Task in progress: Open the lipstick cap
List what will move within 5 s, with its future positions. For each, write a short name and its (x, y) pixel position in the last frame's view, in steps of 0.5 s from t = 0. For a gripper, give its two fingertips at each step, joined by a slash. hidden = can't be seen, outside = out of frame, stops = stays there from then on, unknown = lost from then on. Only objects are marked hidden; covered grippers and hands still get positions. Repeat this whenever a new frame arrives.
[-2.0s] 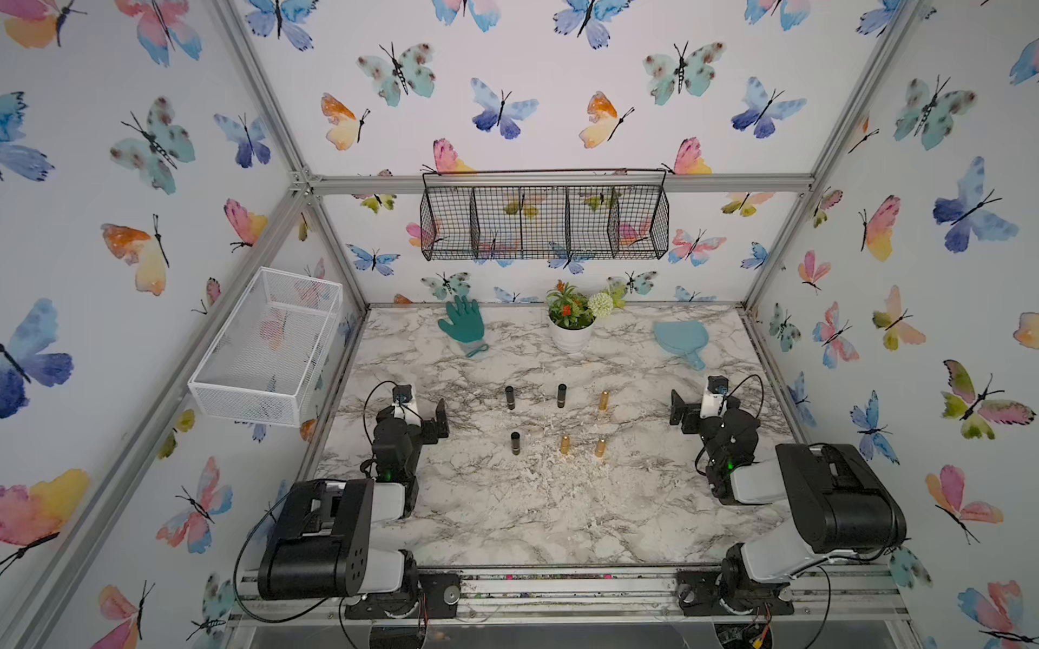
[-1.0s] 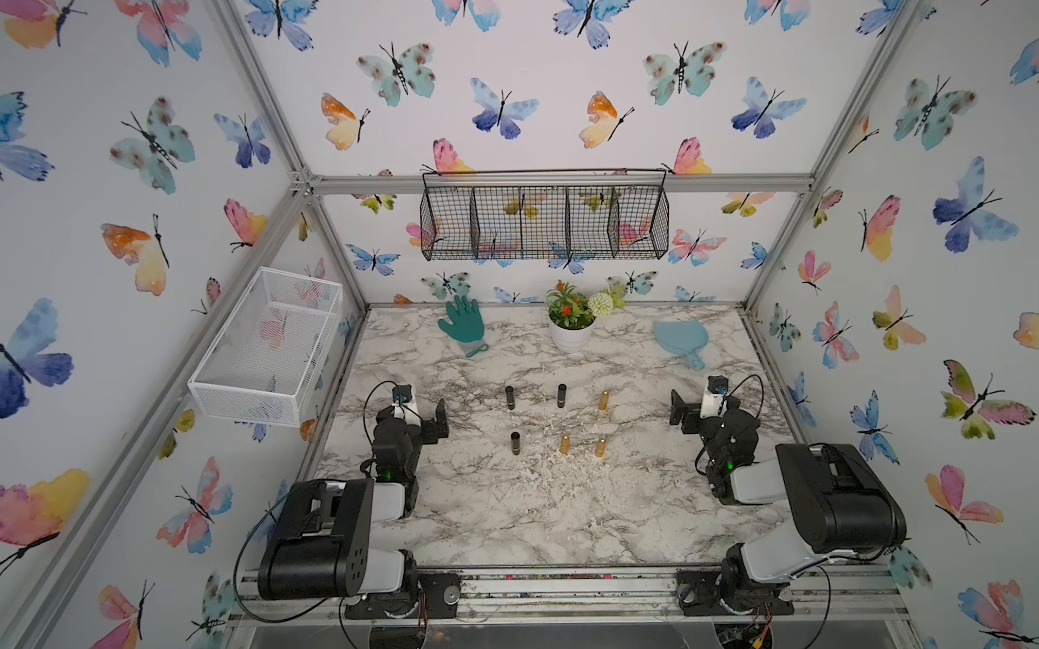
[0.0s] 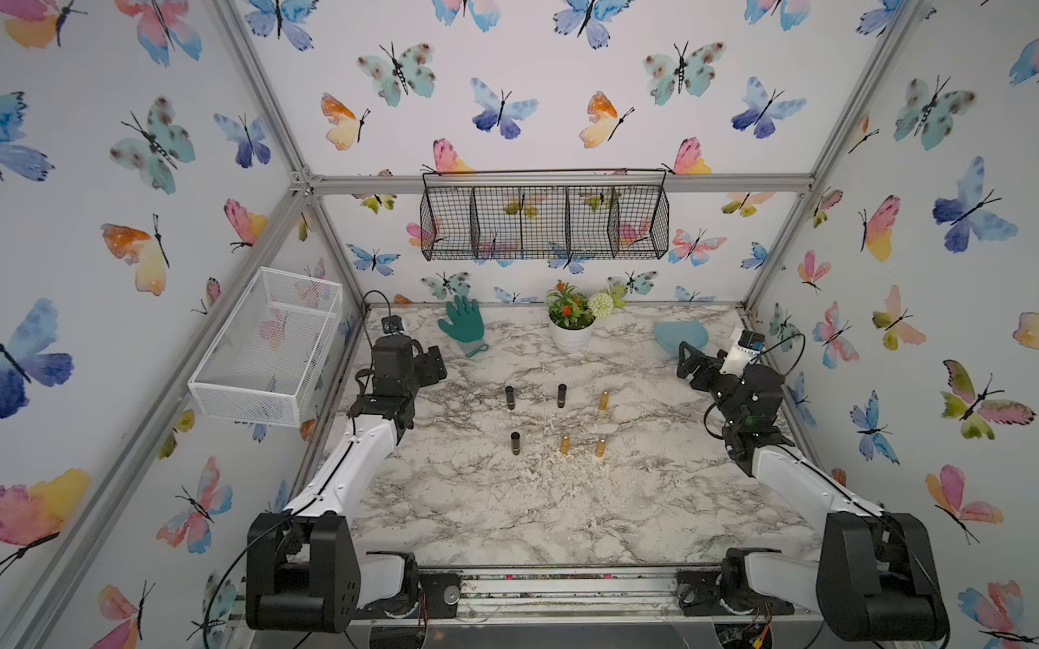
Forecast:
black lipstick cap: (510, 393) (510, 393) hidden hidden hidden (505, 373) (513, 372) stops
black and gold lipstick body: (511, 399) (511, 399) (511, 399) (511, 399) (511, 399) (507, 383) (517, 377) (524, 375) stops
robot's left gripper: (402, 360)/(438, 352) (481, 377)/(507, 378) (501, 394)/(522, 397) (503, 389)/(520, 392) (507, 392)/(515, 394) (502, 384)/(510, 385) (503, 360)/(511, 360) (510, 364)/(517, 364) stops
robot's right gripper: (681, 345)/(716, 352) (671, 329)/(697, 337) (668, 343)/(693, 352) (666, 346)/(689, 353) (663, 350)/(686, 357) (617, 347)/(638, 344) (557, 372)/(576, 355) (532, 386)/(547, 366) (523, 387)/(535, 370) (520, 388)/(527, 377) (521, 390)/(525, 382)

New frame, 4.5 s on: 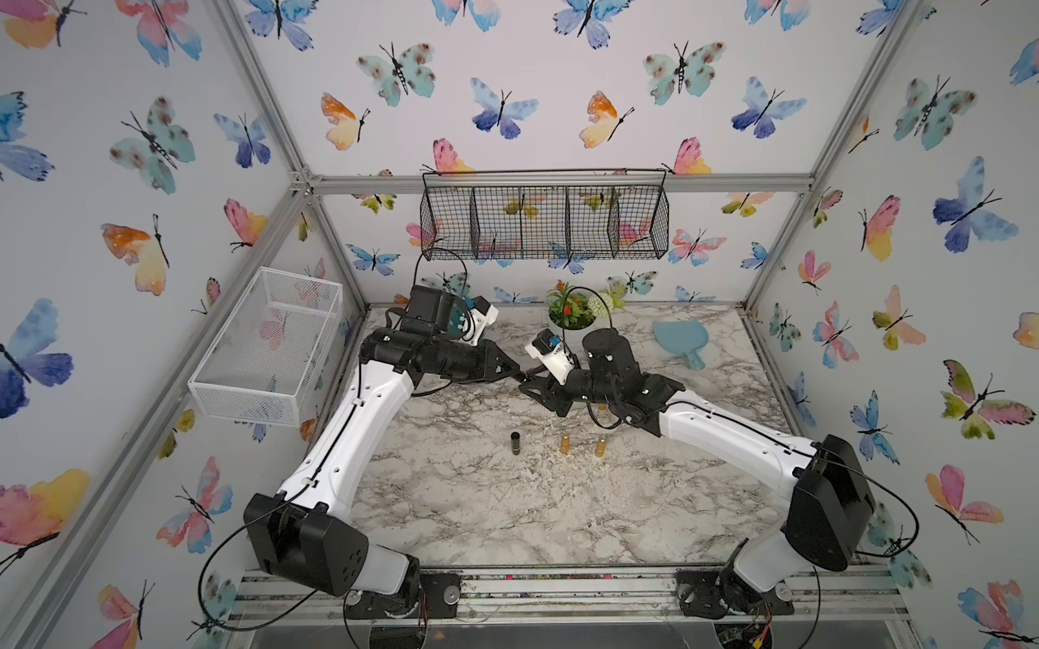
black lipstick cap: (516, 373) (519, 367) (521, 361) (501, 354) (481, 347) hidden hidden hidden hidden hidden (485, 396)
black and gold lipstick body: (523, 378) (526, 373) (529, 368) (539, 372) (549, 376) stops
robot's left gripper: (512, 370)/(518, 369) (511, 367)/(518, 366) (515, 355)/(520, 354) (487, 338)/(493, 336) (469, 352)/(476, 350) (480, 375)/(488, 374) (479, 388)/(486, 387) (481, 395)/(490, 394) (476, 397)/(496, 396) (474, 394)/(502, 393) (472, 363)/(497, 358)
robot's right gripper: (520, 388)/(527, 377) (521, 390)/(525, 382) (530, 379)/(535, 372) (544, 390)/(549, 383) (551, 387)/(556, 380) stops

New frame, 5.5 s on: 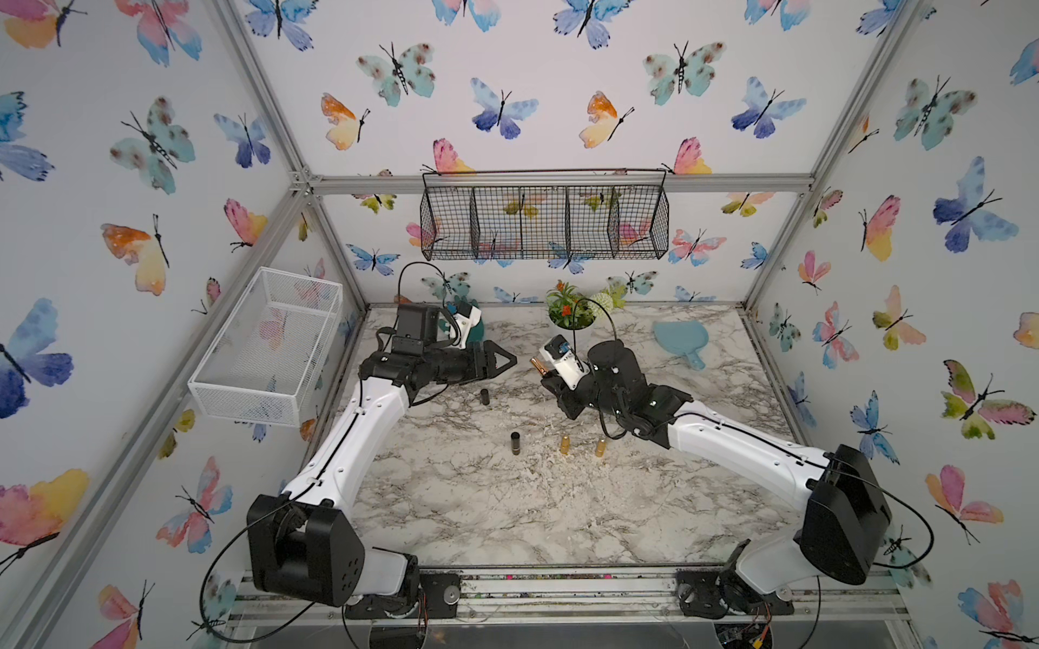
black and gold lipstick body: (542, 372) (535, 374) (529, 377) (521, 380) (519, 376) (516, 368) hidden hidden hidden hidden (513, 393)
robot's left gripper: (495, 365)/(516, 360) (503, 371)/(522, 365) (509, 372)/(523, 368) (511, 372)/(521, 369) (517, 373)/(521, 372) (512, 358)/(516, 357) (508, 373)/(514, 373) (509, 384)/(515, 384) (509, 386)/(515, 386) (503, 387)/(519, 389) (513, 357)/(540, 360)
robot's right gripper: (542, 383)/(547, 377) (529, 388)/(534, 382) (521, 390)/(526, 383) (519, 392)/(524, 386) (517, 393)/(523, 386) (519, 394)/(541, 368) (543, 381)/(569, 356) (550, 389)/(575, 365) (549, 390)/(574, 367) (549, 391)/(573, 367) (556, 384)/(583, 361)

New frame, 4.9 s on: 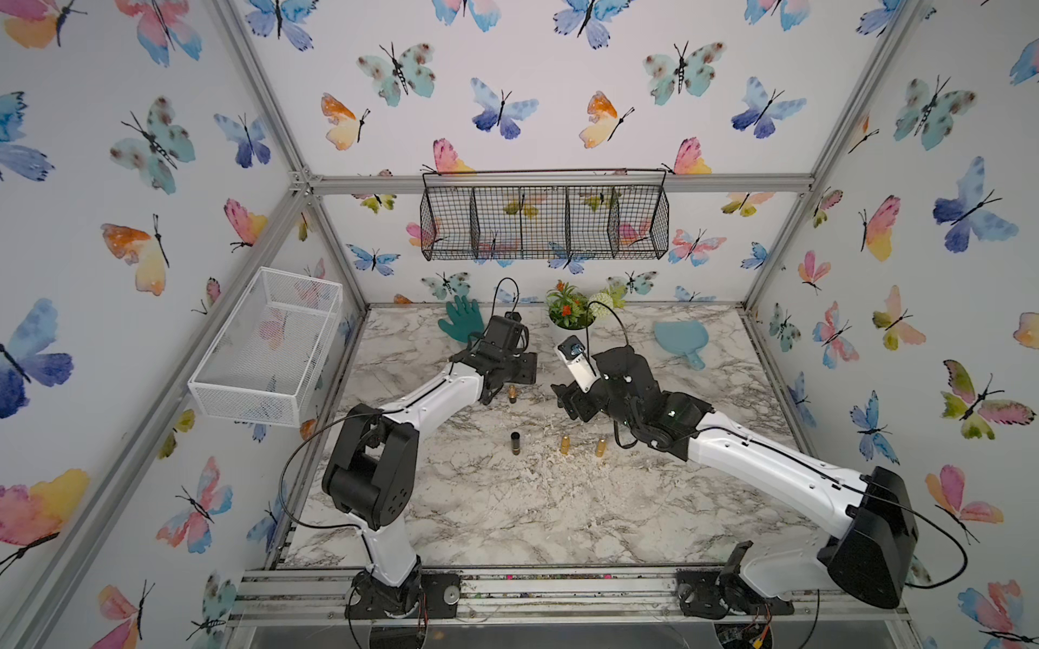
black lipstick cap: hidden (562, 391) hidden hidden hidden hidden hidden (547, 349) (540, 362) (532, 364) (531, 365)
black and gold lipstick body: (562, 398) (562, 398) (562, 398) (562, 398) (562, 398) (562, 398) (562, 398) (553, 359) (547, 367) stops
robot's left gripper: (509, 364)/(535, 366) (552, 368)/(578, 374) (553, 378)/(579, 385) (553, 387)/(571, 392) (556, 385)/(571, 389) (558, 386)/(570, 390) (558, 388)/(565, 390) (545, 344)/(552, 344) (532, 352)/(537, 352) (528, 359)/(533, 358) (526, 359)/(532, 358)
robot's right gripper: (553, 387)/(578, 364) (579, 373)/(612, 348) (582, 379)/(616, 354) (583, 384)/(615, 360) (582, 384)/(614, 360) (580, 385)/(611, 361) (581, 385)/(611, 362) (577, 388)/(604, 365) (553, 387)/(574, 363) (536, 386)/(550, 367) (537, 383)/(542, 375)

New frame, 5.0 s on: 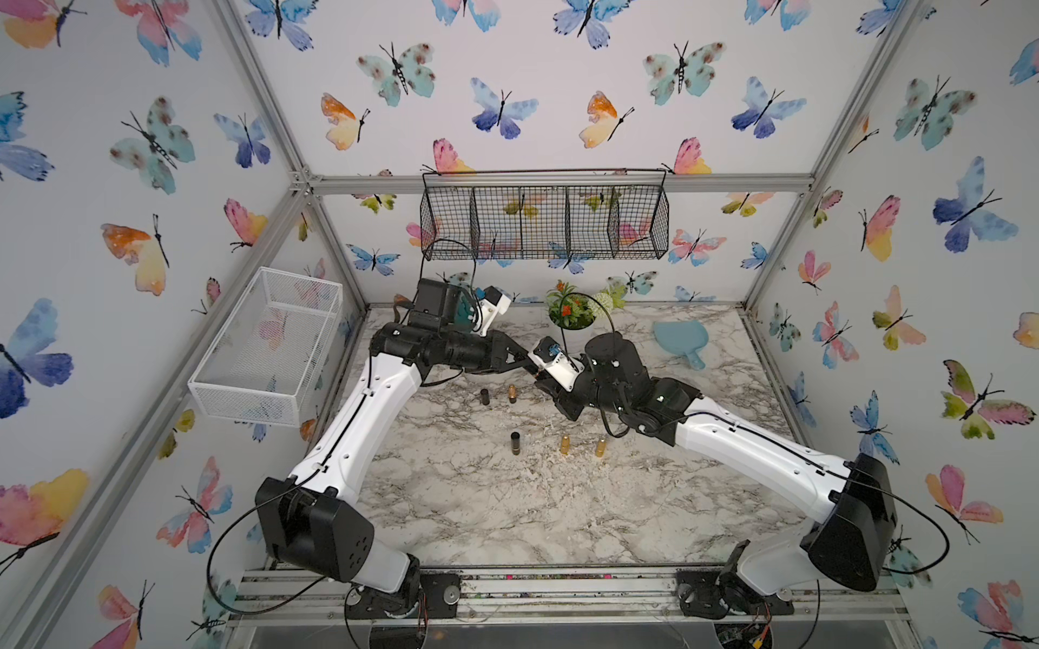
black lipstick cap: (531, 365) (535, 361) (540, 357) hidden hidden hidden hidden hidden (542, 396) stops
black and gold lipstick body: (539, 372) (555, 369) (571, 367) (586, 368) (588, 372) (591, 375) (589, 375) (577, 378) (566, 379) (555, 378) (553, 378)
robot's left gripper: (527, 359)/(532, 358) (517, 349)/(522, 347) (528, 347)/(534, 346) (539, 371)/(546, 372) (541, 387)/(548, 388) (540, 394)/(547, 396) (536, 396)/(553, 399) (544, 344)/(570, 345) (533, 356)/(554, 354) (537, 369)/(553, 368) (543, 372)/(554, 371)
robot's right gripper: (537, 383)/(542, 375) (549, 390)/(554, 383) (571, 384)/(577, 377) (588, 381)/(595, 374) (592, 388)/(599, 381) (593, 388)/(600, 382) (592, 389)/(600, 382) (586, 387)/(592, 380) (563, 392)/(570, 386) (556, 389)/(562, 382) (555, 390)/(561, 383)

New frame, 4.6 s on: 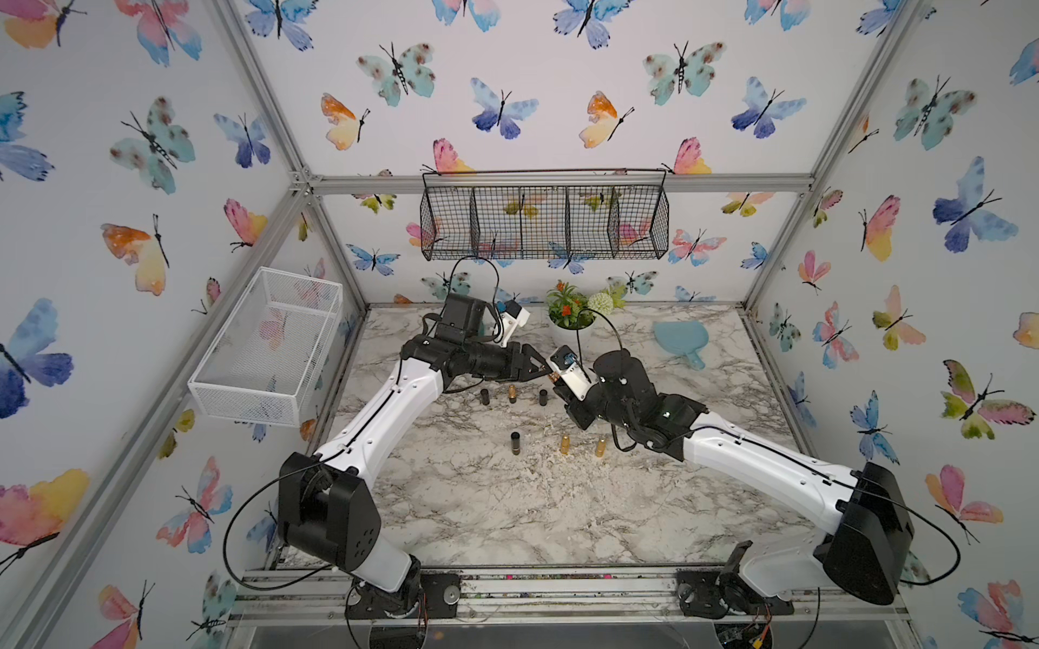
black and gold lipstick body: (554, 378) (552, 378) (551, 378) (552, 371) (554, 360) (567, 363) hidden hidden hidden (565, 396) (565, 396)
robot's left gripper: (539, 370)/(553, 368) (544, 373)/(554, 371) (548, 373)/(556, 372) (549, 372)/(554, 372) (551, 357)/(555, 357) (567, 363)/(573, 364) (561, 384)/(567, 386) (561, 390)/(567, 392) (558, 391)/(576, 398) (577, 366)/(600, 375) (603, 377)/(626, 389)
robot's right gripper: (555, 389)/(561, 383) (554, 391)/(560, 384) (554, 392)/(559, 386) (554, 393)/(560, 386) (558, 391)/(575, 373) (586, 372)/(608, 354) (595, 377)/(617, 360) (597, 381)/(619, 365) (598, 381)/(619, 365) (613, 374)/(637, 357) (629, 367)/(656, 350)

